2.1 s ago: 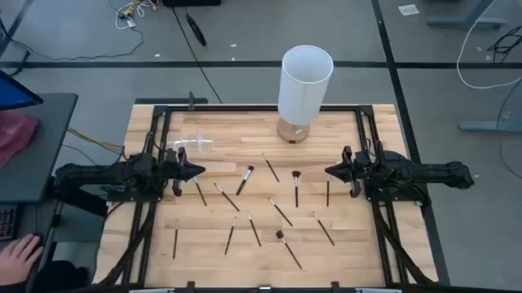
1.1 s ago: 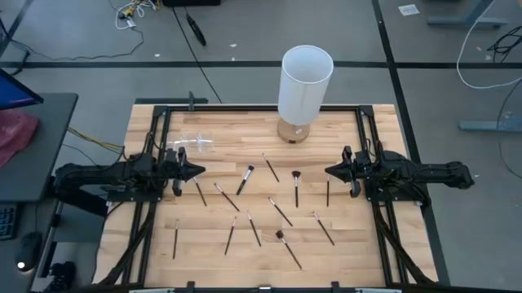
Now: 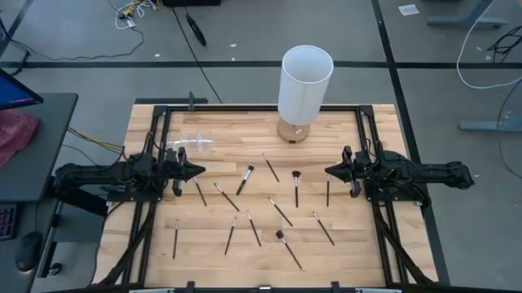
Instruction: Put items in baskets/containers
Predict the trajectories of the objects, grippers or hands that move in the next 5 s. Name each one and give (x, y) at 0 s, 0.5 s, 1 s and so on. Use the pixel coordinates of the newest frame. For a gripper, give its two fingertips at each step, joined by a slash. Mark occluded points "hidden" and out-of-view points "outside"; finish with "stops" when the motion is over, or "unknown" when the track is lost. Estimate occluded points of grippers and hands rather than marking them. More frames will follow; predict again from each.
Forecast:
robot's left gripper: (206, 170)/(206, 170) (206, 170)/(206, 170) (206, 169)/(206, 169) (206, 160)/(206, 160) (217, 162)/(217, 162) (232, 181)/(232, 181) (232, 200)/(232, 200) (202, 232)/(208, 234) (177, 246)/(188, 249) (170, 232)/(182, 235) (173, 235)/(182, 237)

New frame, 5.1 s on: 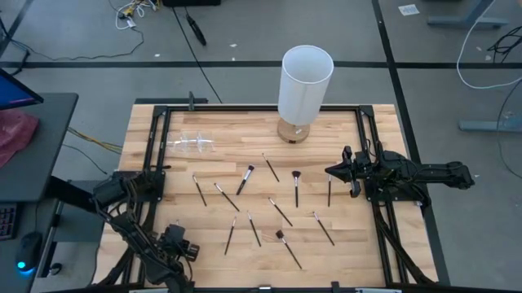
thin black makeup brush: (175, 239) (175, 239) (185, 234) (191, 231) (190, 230) (189, 229) (189, 229) (189, 229) (190, 233) (192, 235) (195, 235)
robot's left gripper: (174, 234)/(183, 237) (180, 232)/(185, 234) (194, 223)/(196, 223) (197, 220)/(201, 222) (191, 219)/(200, 222) (195, 214)/(202, 217) (194, 217)/(198, 219) (193, 221)/(194, 221) (198, 222)/(198, 223) (206, 224)/(206, 224) (201, 225)/(205, 228)

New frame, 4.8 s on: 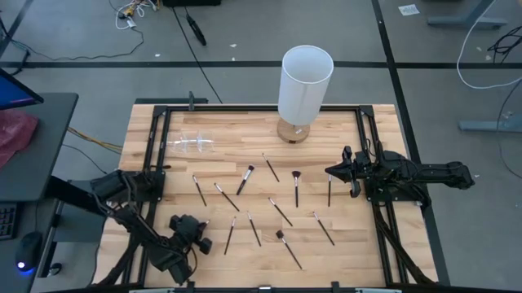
thin black makeup brush: (195, 234) (196, 235) (196, 235) (198, 236) (203, 236) (212, 229) (224, 221) (235, 213) (251, 205) (256, 202) (259, 199)
robot's left gripper: (205, 223)/(206, 224) (200, 226)/(206, 232) (202, 227)/(205, 229) (205, 229)/(205, 229) (211, 229)/(212, 229) (222, 222)/(222, 222) (232, 210)/(233, 210) (242, 204)/(243, 205) (261, 198)/(261, 199) (265, 193)/(266, 193) (266, 192)/(266, 193)
robot's right gripper: (326, 170)/(326, 170) (326, 170)/(326, 170) (326, 170)/(326, 170) (326, 170)/(326, 170) (326, 170)/(326, 170) (326, 170)/(326, 170) (326, 170)/(326, 170) (335, 169)/(335, 168) (313, 188)/(311, 182) (285, 205)/(282, 193) (270, 200)/(269, 192)

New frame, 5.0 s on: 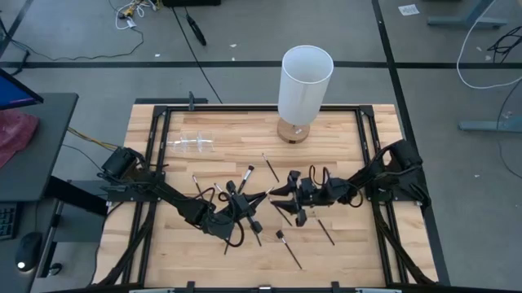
thin black makeup brush: (259, 199) (259, 198) (258, 199) (259, 199) (261, 198) (262, 196) (263, 195) (263, 195) (264, 195) (231, 176) hidden
robot's left gripper: (266, 192)/(266, 193) (265, 191)/(266, 192) (266, 192)/(266, 192) (266, 192)/(266, 193) (266, 194)/(270, 200) (270, 187)/(275, 198) (274, 186)/(277, 192) (277, 190)/(277, 192) (275, 191)/(275, 192) (240, 173)/(240, 174) (192, 133)/(192, 134)
robot's right gripper: (270, 200)/(269, 192) (268, 196)/(267, 191) (267, 198)/(266, 189) (268, 192)/(267, 188) (269, 188)/(269, 188) (273, 188)/(273, 188) (273, 191)/(273, 191) (273, 191)/(273, 191) (278, 187)/(278, 183) (292, 194)/(292, 187) (296, 198)/(296, 192)

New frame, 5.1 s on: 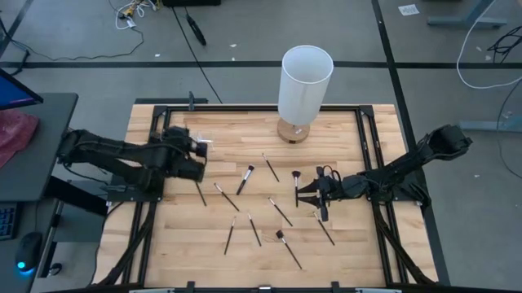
robot's left gripper: (187, 129)/(188, 129) (185, 129)/(186, 129) (188, 126)/(189, 126) (187, 134)/(188, 134) (186, 135)/(191, 134) (197, 122)/(204, 123) (233, 162)/(235, 164) (239, 207)/(240, 207) (236, 216)/(236, 216) (226, 233)/(226, 233) (225, 229)/(234, 237)

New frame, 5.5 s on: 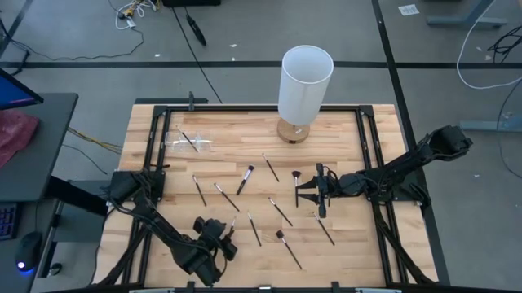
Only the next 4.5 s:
thin black makeup brush: (231, 236) (229, 235) (228, 234) (228, 234) (230, 233) (237, 230) (251, 218) (265, 215) stops
robot's left gripper: (227, 224)/(234, 230) (229, 226)/(236, 232) (227, 231)/(229, 234) (229, 233)/(229, 233) (231, 234)/(231, 235) (242, 224)/(243, 224) (257, 208)/(257, 208) (272, 207)/(273, 208) stops
robot's right gripper: (296, 194)/(296, 188) (296, 194)/(296, 188) (296, 194)/(296, 188) (296, 195)/(296, 188) (296, 194)/(296, 188) (296, 195)/(296, 189) (288, 206)/(287, 196) (275, 215)/(273, 206) stops

